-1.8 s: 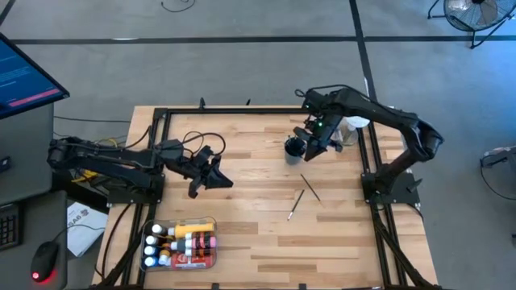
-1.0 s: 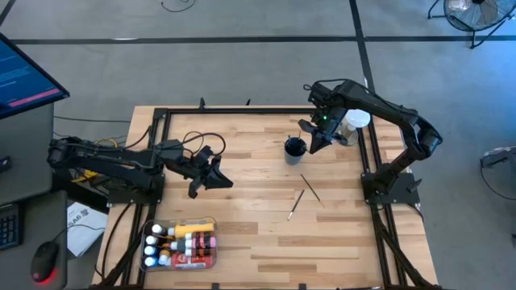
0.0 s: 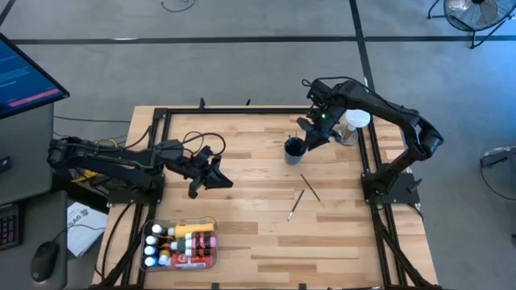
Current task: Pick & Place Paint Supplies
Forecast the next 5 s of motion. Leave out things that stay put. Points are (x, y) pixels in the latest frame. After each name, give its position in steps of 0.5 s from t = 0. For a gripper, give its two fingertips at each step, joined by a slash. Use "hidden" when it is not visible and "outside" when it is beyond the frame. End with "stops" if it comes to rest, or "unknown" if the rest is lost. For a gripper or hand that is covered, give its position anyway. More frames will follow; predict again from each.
robot's left gripper: (232, 185)/(232, 185) (234, 181)/(234, 181) (235, 179)/(235, 179) (235, 178)/(235, 178) (235, 177)/(235, 177) (237, 159)/(237, 159) stops
robot's right gripper: (304, 149)/(308, 151) (305, 150)/(308, 149) (308, 168)/(312, 167) (304, 190)/(308, 188) (294, 184)/(297, 182) (303, 201)/(307, 198) (299, 237)/(303, 235) (279, 242)/(284, 242) (280, 206)/(285, 206) (290, 218)/(288, 212) (296, 209)/(294, 204)

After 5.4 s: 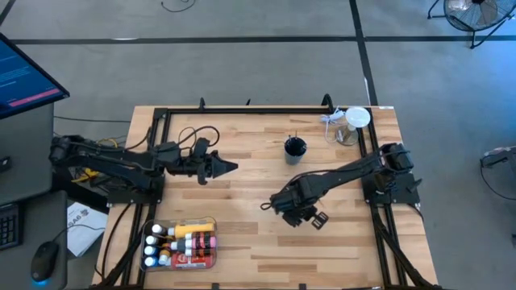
robot's right gripper: (304, 214)/(300, 211) (289, 214)/(285, 211) (295, 215)/(291, 211) (293, 219)/(289, 216) (288, 221)/(284, 218) (292, 218)/(288, 215) (290, 218)/(286, 215) (290, 218)/(286, 215) (292, 218)/(289, 215) stops

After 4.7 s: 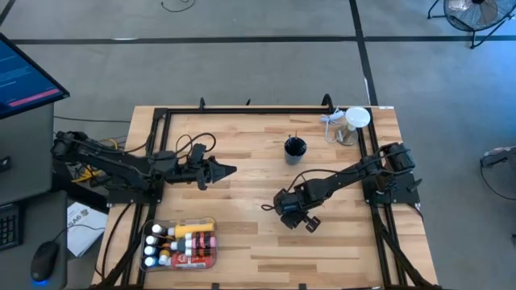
paintbrush with silver ferrule: hidden hidden hidden hidden hidden (264, 127) (273, 115) (293, 123) (297, 132) (295, 139) (294, 143)
robot's right gripper: (292, 218)/(292, 218) (292, 218)/(292, 218) (283, 216)/(283, 216) (266, 204)/(266, 204) (248, 173)/(248, 173) (258, 119)/(258, 119) (263, 108)/(263, 108) (290, 117)/(290, 117) (301, 120)/(301, 120) (296, 127)/(296, 127) (293, 134)/(293, 134)

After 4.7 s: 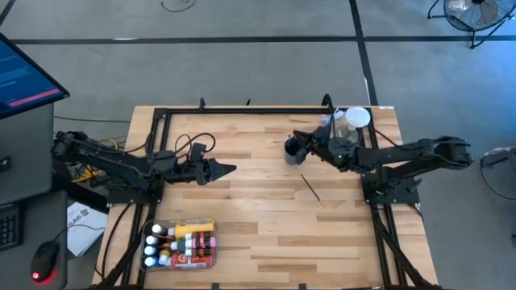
robot's left gripper: (236, 167)/(236, 167) (236, 167)/(236, 167) (236, 167)/(236, 167) (236, 167)/(236, 167) (236, 167)/(236, 167) (275, 186)/(275, 186) (309, 197)/(309, 197) (321, 198)/(321, 198) (316, 191)/(316, 191) (315, 204)/(315, 204) (326, 195)/(326, 195)
robot's right gripper: (294, 131)/(294, 131) (293, 134)/(293, 134) (293, 134)/(293, 134) (292, 135)/(293, 134) (291, 133)/(296, 128) (310, 142)/(312, 137) (325, 158)/(325, 156) (329, 158)/(329, 158) stops

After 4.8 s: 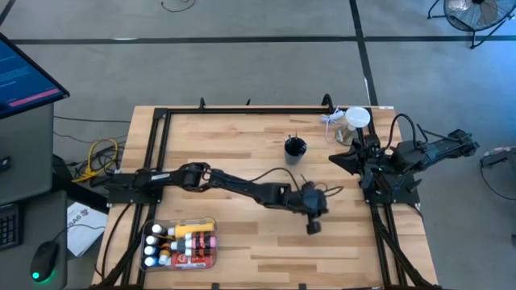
thin black paintbrush with tan tip: (312, 190) (307, 192) (302, 193) (296, 193) (296, 191) (297, 189) (297, 185) hidden hidden hidden hidden
robot's left gripper: (326, 209)/(326, 209) (324, 195)/(324, 195) (319, 205)/(319, 205) (306, 216)/(306, 216) (283, 207)/(283, 207) (263, 196)/(263, 196) (248, 175)/(248, 175) (243, 175)/(243, 175) stops
robot's right gripper: (328, 158)/(328, 158) (328, 158)/(328, 158) (328, 158)/(328, 158) (328, 159)/(328, 159) (328, 160)/(328, 160) (324, 169)/(324, 169) (299, 195)/(299, 191) (286, 195)/(286, 183) (279, 192)/(280, 180) stops

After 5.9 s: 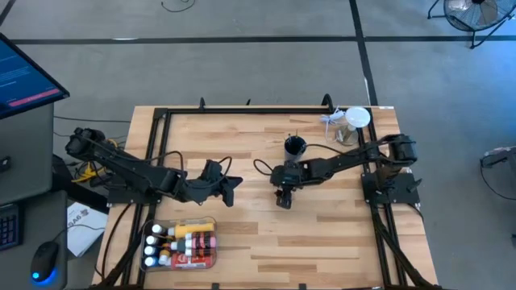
robot's right gripper: (276, 193)/(278, 183) (273, 188)/(276, 179) (276, 190)/(278, 181) (276, 189)/(279, 181) (278, 191)/(280, 183) (279, 196)/(281, 189) (280, 199)/(281, 191) stops

